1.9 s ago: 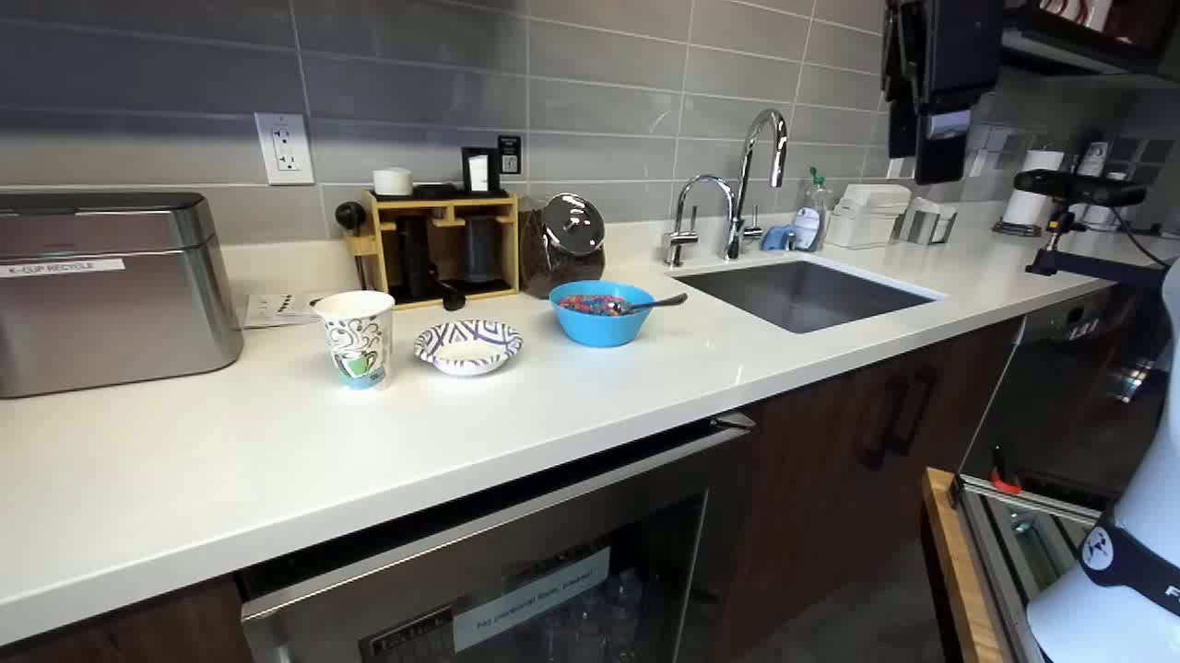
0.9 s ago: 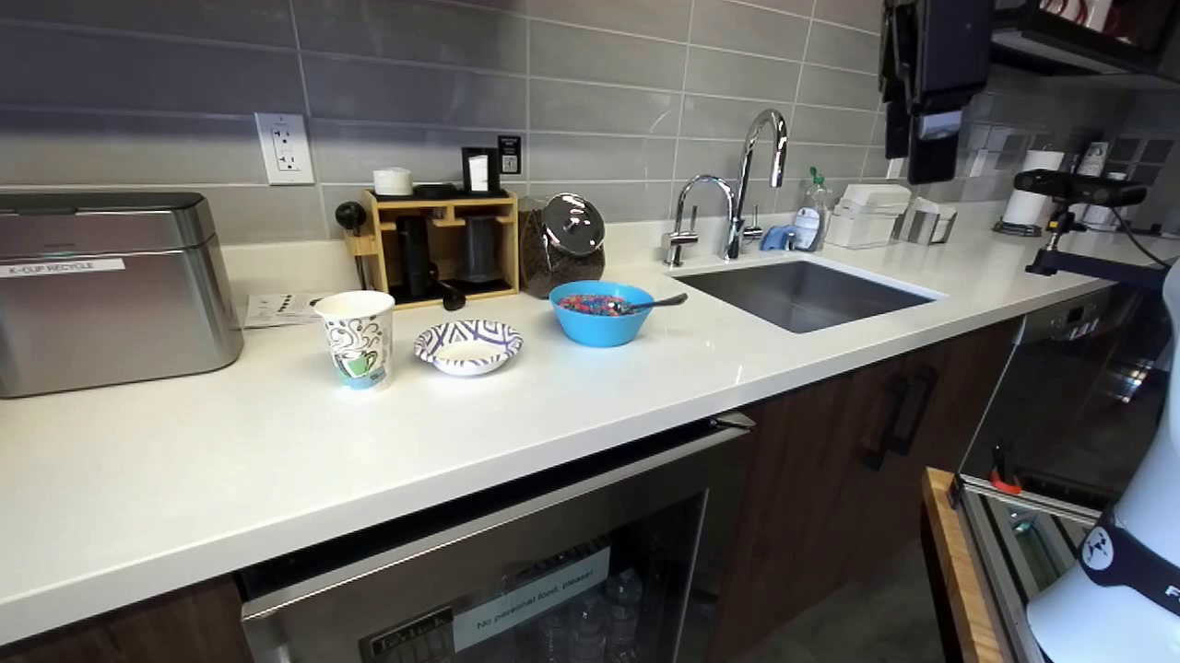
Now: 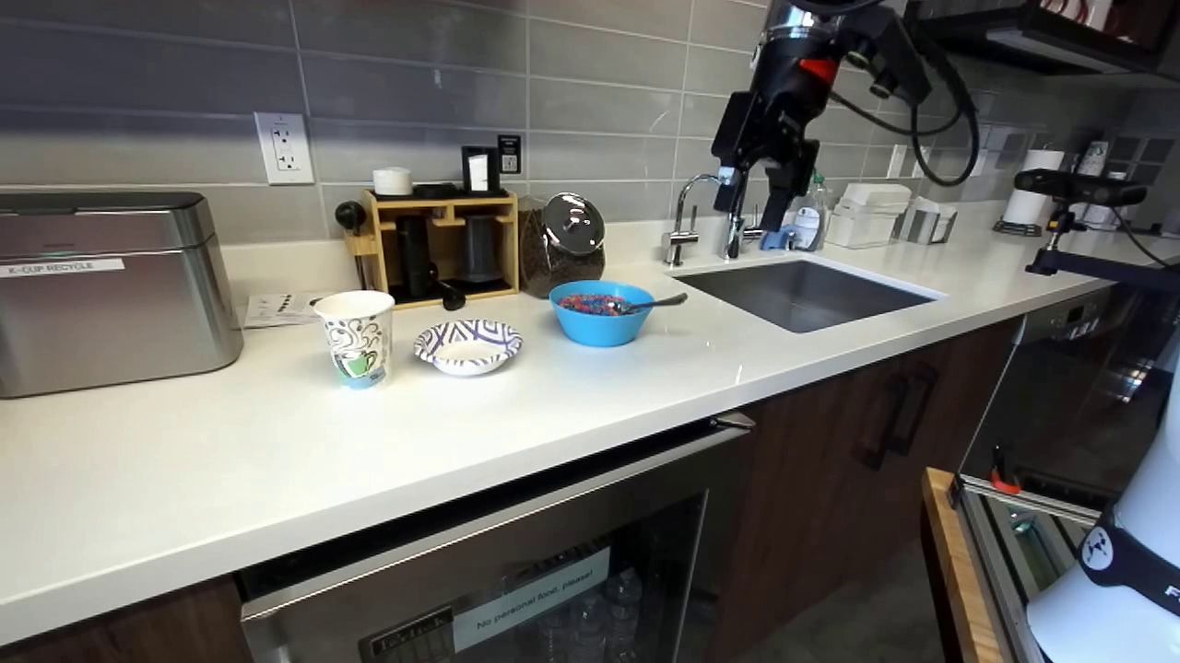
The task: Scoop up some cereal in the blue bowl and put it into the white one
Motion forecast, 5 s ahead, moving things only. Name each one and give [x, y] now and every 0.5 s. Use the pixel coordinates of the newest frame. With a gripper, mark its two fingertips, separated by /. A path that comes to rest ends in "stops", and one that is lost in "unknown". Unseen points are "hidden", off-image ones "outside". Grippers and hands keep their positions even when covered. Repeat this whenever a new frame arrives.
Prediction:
gripper: [769, 230]/[729, 214] [736, 283]/[693, 254] [730, 301]/[687, 272] [721, 304]/[678, 278] [688, 318]/[649, 294] [664, 314]/[648, 304] [665, 315]/[652, 307] [670, 318]/[657, 309] [663, 307]/[660, 304] [662, 300]/[660, 299] [666, 297]/[664, 296]

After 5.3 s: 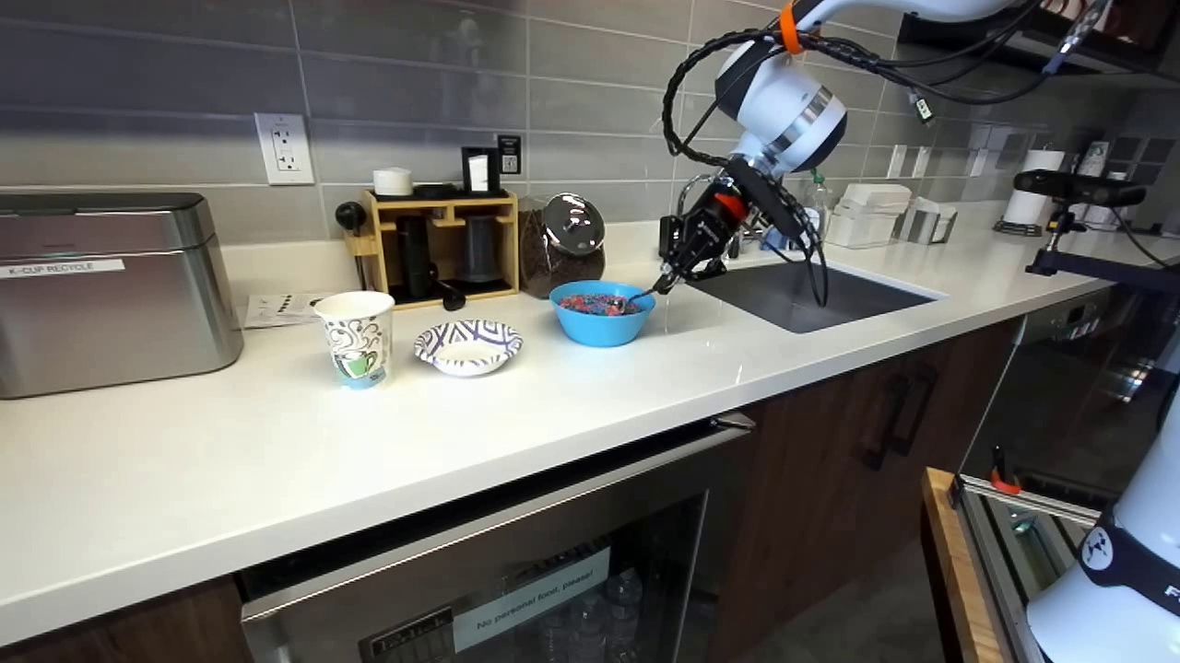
metal spoon with dark handle: [640, 296] [646, 295] [651, 295] [654, 288] [647, 265] [629, 242] [595, 248] [553, 269] [511, 290] [504, 305] [503, 320]
spoonful of colorful cereal: [607, 306] [610, 305] [614, 304] [615, 296] [610, 269] [590, 244] [555, 252] [513, 275] [472, 299] [468, 315] [469, 329]
gripper: [662, 295]/[660, 294] [663, 298]/[661, 296] [680, 296]/[678, 293] [685, 291]/[684, 288] [689, 269]/[688, 266] [679, 246]/[679, 243] [632, 245]/[631, 242] [575, 265]/[573, 262] [540, 290]/[538, 288] [535, 309]/[533, 307] [526, 337]/[524, 335]

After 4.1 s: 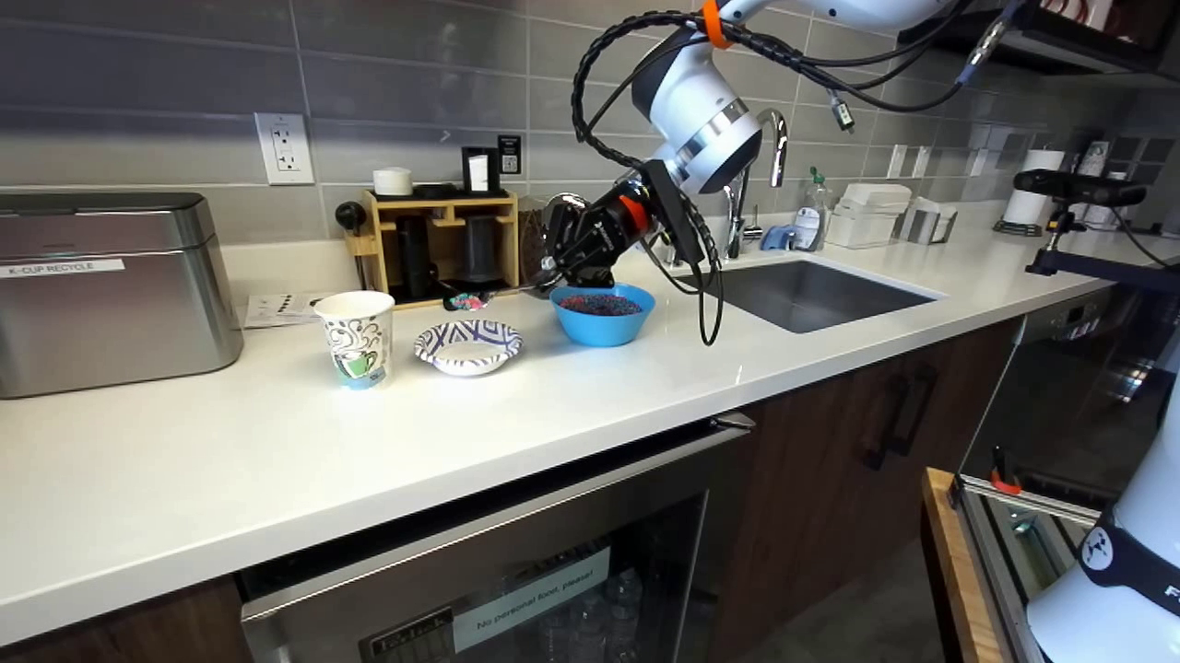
metal spoon with dark handle: [505, 293] [504, 307] [502, 322] [504, 327] [511, 314] [518, 301] [567, 272] [634, 239] [661, 253] [673, 266] [653, 276]
spoonful of colorful cereal: [466, 302] [468, 317] [469, 331] [469, 342] [466, 347] stops
gripper: [538, 293]/[536, 290] [534, 313]/[532, 310] [526, 339]/[523, 337] [523, 335]/[520, 333] [538, 336]/[535, 336] [548, 327]/[545, 327] [577, 273]/[574, 272] [651, 242]/[648, 240] [689, 251]/[687, 249] [695, 266]/[693, 264] [672, 272]/[670, 270]

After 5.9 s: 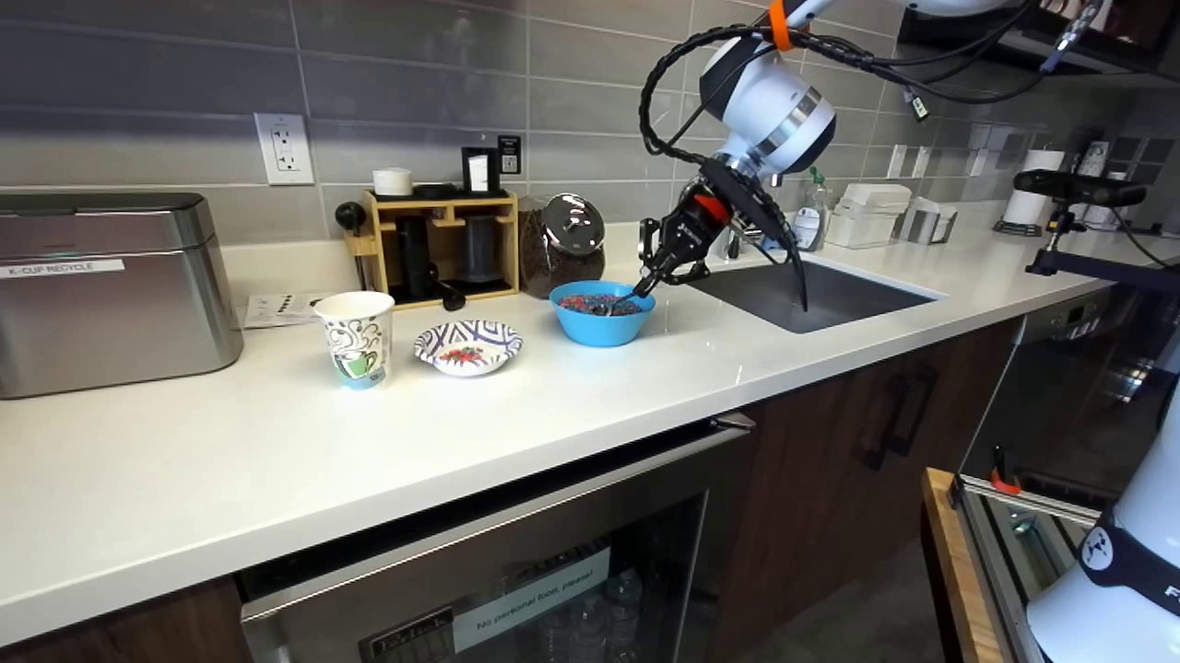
metal spoon with dark handle: [629, 295] [626, 298] [643, 298] [653, 302] [654, 305] [656, 307] [656, 308] [656, 307] [653, 298] [648, 280] [643, 261]
spoonful of colorful cereal: [599, 306] [600, 306] [607, 308] [612, 308] [614, 308] [614, 308] [614, 307] [614, 305] [612, 297] [606, 279] [601, 261]
gripper: [641, 299]/[639, 297] [636, 302]/[633, 300] [659, 299]/[657, 297] [673, 303]/[671, 301] [675, 310]/[674, 308] [676, 313]/[675, 311] [677, 315]/[676, 312] [679, 316]/[678, 313] [679, 311]/[678, 308] [677, 295]/[676, 292] [678, 270]/[678, 267]

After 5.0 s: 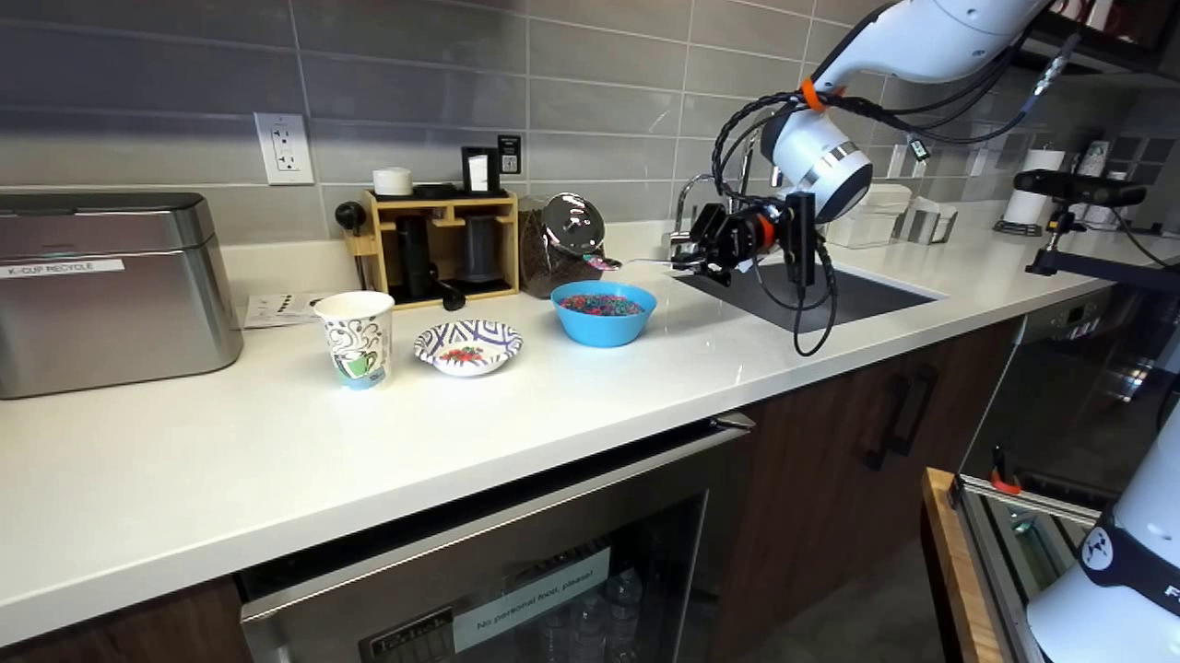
metal spoon with dark handle: [643, 261] [611, 252] [562, 250] [529, 278] [496, 306] [489, 327] [490, 336] [491, 340] [504, 320] [529, 267] [570, 222]
spoonful of colorful cereal: [601, 261] [564, 253] [509, 254] [483, 282] [457, 309] [461, 328] [463, 337] [462, 346] stops
gripper: [678, 270]/[678, 267] [660, 253]/[660, 250] [603, 256]/[603, 252] [548, 284]/[547, 281] [520, 316]/[519, 313] [508, 335]/[505, 333] [505, 351]/[503, 349] [506, 357]/[503, 356] [525, 348]/[522, 347] [534, 303]/[531, 301] [594, 222]/[591, 219]

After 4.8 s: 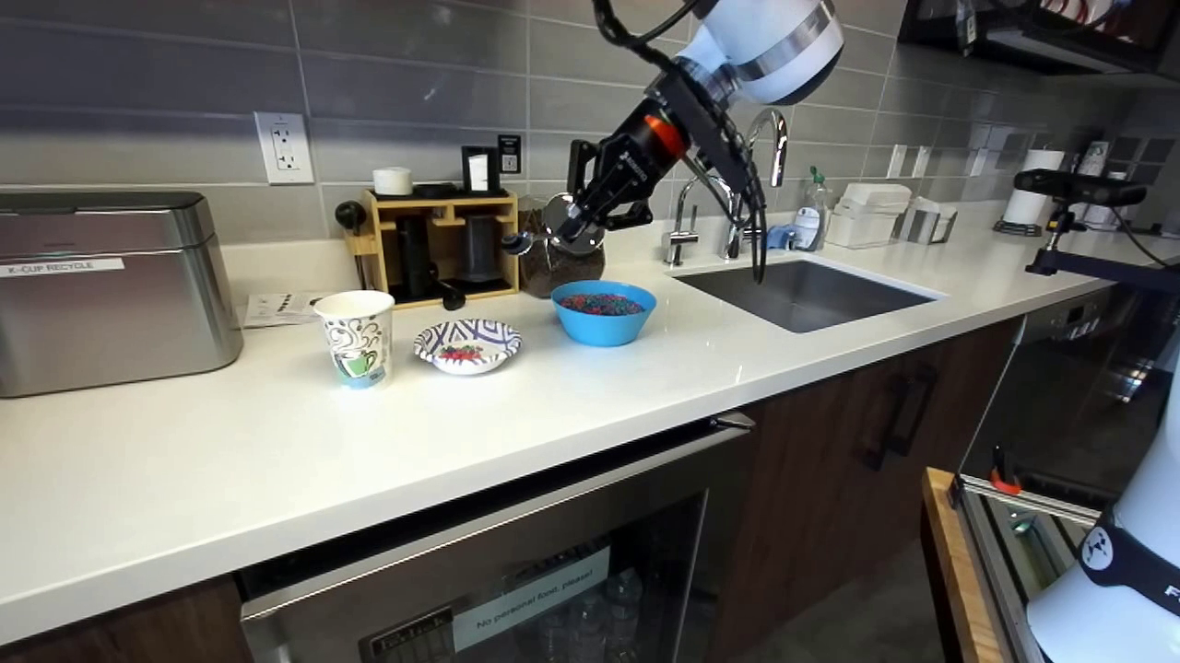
metal spoon with dark handle: [544, 236] [603, 215] [637, 218] [638, 226] [637, 242] [629, 262] [619, 276] [614, 281] stops
gripper: [564, 247]/[561, 244] [641, 208]/[638, 205] [662, 208]/[660, 205] [670, 213]/[668, 210] [663, 219]/[661, 217] [644, 241]/[643, 239] [631, 263]/[629, 261] [622, 269]/[621, 267] [621, 274]/[619, 272] [621, 281]/[619, 279] [621, 286]/[619, 283]

